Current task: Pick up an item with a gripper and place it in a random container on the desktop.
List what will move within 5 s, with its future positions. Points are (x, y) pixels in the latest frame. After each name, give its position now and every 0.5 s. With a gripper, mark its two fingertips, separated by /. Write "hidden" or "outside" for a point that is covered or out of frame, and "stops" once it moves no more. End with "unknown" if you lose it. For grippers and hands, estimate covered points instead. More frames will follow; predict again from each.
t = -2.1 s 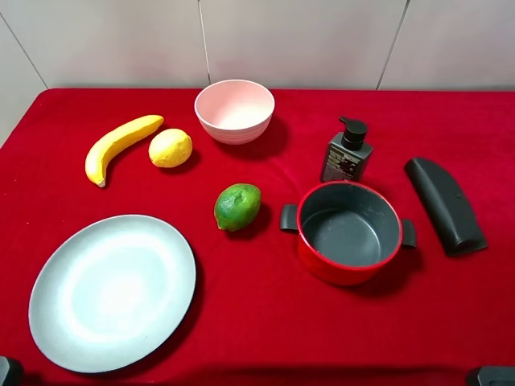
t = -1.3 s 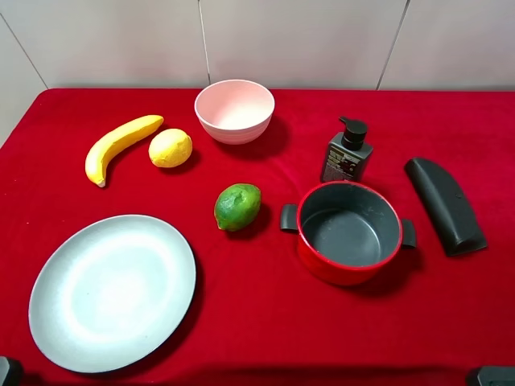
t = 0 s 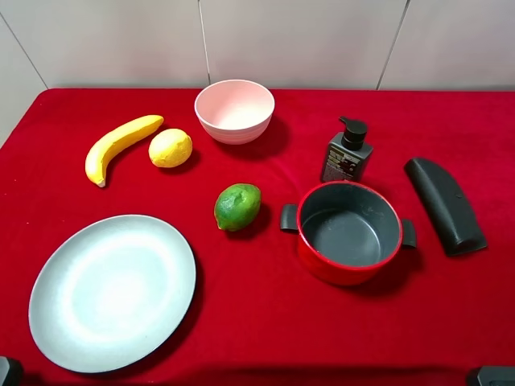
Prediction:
black robot gripper: outside outside outside outside outside (501, 148)/(501, 135) (463, 143)/(463, 130) (405, 132)/(403, 121) (353, 123)/(353, 111) (320, 125)/(327, 106) (309, 146)/(325, 117)

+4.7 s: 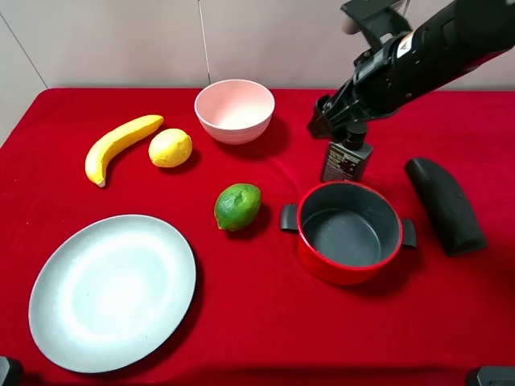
dark gray pump bottle: (346, 155) (346, 155) (346, 155) (346, 155) (346, 155) (345, 156) (344, 156) (342, 150) (340, 139) (325, 119) (289, 127)
black robot gripper: (311, 134)/(323, 110) (307, 156)/(327, 123) (313, 167)/(337, 132) (317, 176)/(344, 138) (325, 170)/(344, 144) (330, 166)/(345, 147) (333, 163)/(346, 148) (333, 156)/(345, 141) (331, 140)/(344, 126) (316, 119)/(329, 105) (281, 129)/(291, 113)

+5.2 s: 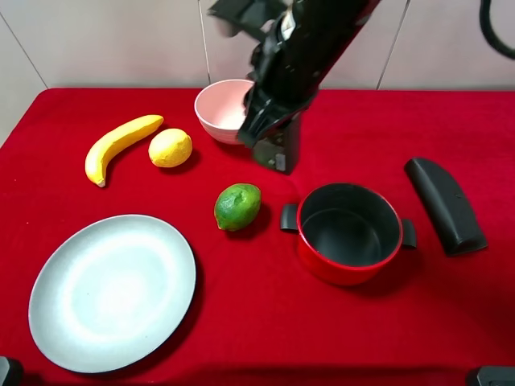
dark gray pump bottle: (275, 134) (214, 157) (160, 172) (125, 205) (109, 240) (105, 252) (101, 256) stops
black robot gripper: (266, 138)/(276, 121) (207, 164)/(215, 144) (151, 179)/(158, 158) (116, 214)/(122, 193) (98, 253)/(105, 231) (95, 266)/(101, 243) (92, 270)/(98, 247) (90, 271)/(96, 247) (89, 273)/(95, 249) (89, 293)/(101, 228) (95, 304)/(105, 221)

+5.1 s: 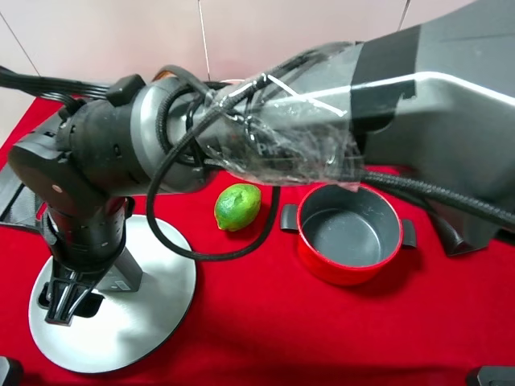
black robot gripper: (97, 306)/(106, 220) (106, 289)/(115, 200) (154, 276)/(155, 185) (201, 263)/(197, 168) (343, 328)/(321, 219) (385, 371)/(385, 251) (426, 384)/(428, 275) (448, 375)/(451, 254) (484, 357)/(491, 230) outside outside

